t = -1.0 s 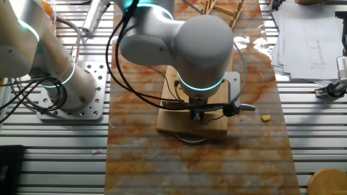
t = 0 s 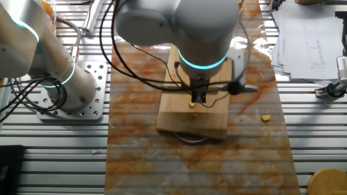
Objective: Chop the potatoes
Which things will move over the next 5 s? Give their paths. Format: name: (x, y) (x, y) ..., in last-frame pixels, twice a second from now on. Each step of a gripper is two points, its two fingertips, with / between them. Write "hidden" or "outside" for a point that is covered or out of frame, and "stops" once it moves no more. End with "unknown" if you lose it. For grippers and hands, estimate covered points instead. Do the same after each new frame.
steel cleaver knife: (208, 90) (219, 74) (220, 65) (220, 54) (220, 54) (220, 51) (220, 48) (221, 29) (223, 10) (224, 8) (225, 5)
gripper: (197, 91)/(197, 91) (209, 79)/(209, 79) (210, 64)/(210, 65) (210, 57)/(210, 58) (210, 57)/(210, 57) (210, 57)/(210, 58) (210, 56)/(210, 56) (212, 30)/(212, 30) (214, 15)/(214, 16) stops

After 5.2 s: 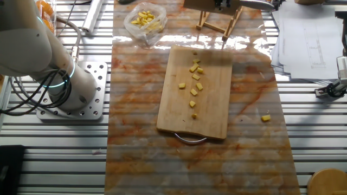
steel cleaver knife: (226, 4) (229, 3) (232, 3) (233, 5) (233, 9) (234, 13) (234, 15) (234, 14) (233, 16) (232, 19) (231, 20)
gripper: (216, 11)/(216, 11) (218, 8)/(218, 8) (222, 9)/(222, 9) (224, 10)/(224, 10) (224, 15)/(224, 15) (225, 20)/(225, 20) (225, 22)/(225, 22) (225, 20)/(225, 21) (225, 22)/(225, 22) (224, 23)/(224, 24) (225, 18)/(224, 25)

